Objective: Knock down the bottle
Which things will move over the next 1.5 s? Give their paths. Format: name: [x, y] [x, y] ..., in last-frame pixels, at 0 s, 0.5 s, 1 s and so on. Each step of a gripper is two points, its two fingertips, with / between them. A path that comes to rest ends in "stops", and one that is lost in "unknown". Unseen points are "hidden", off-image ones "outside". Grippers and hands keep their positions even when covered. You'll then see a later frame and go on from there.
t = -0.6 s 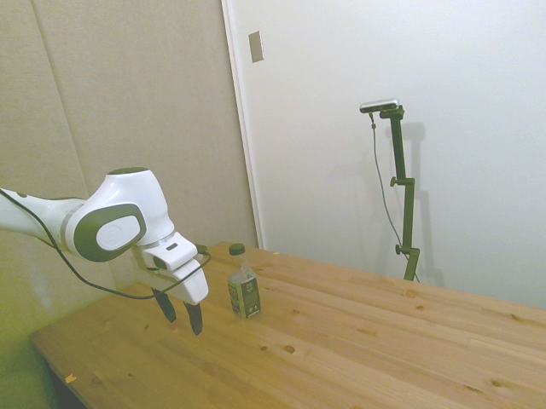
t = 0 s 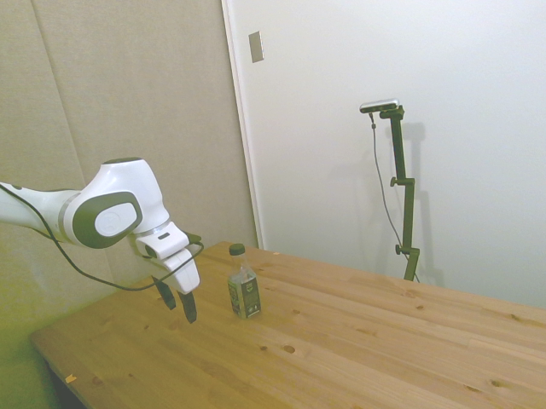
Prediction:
gripper: [192, 316]/[174, 303] [205, 291]/[195, 284] [213, 277]/[210, 275] [226, 263]/[226, 263]

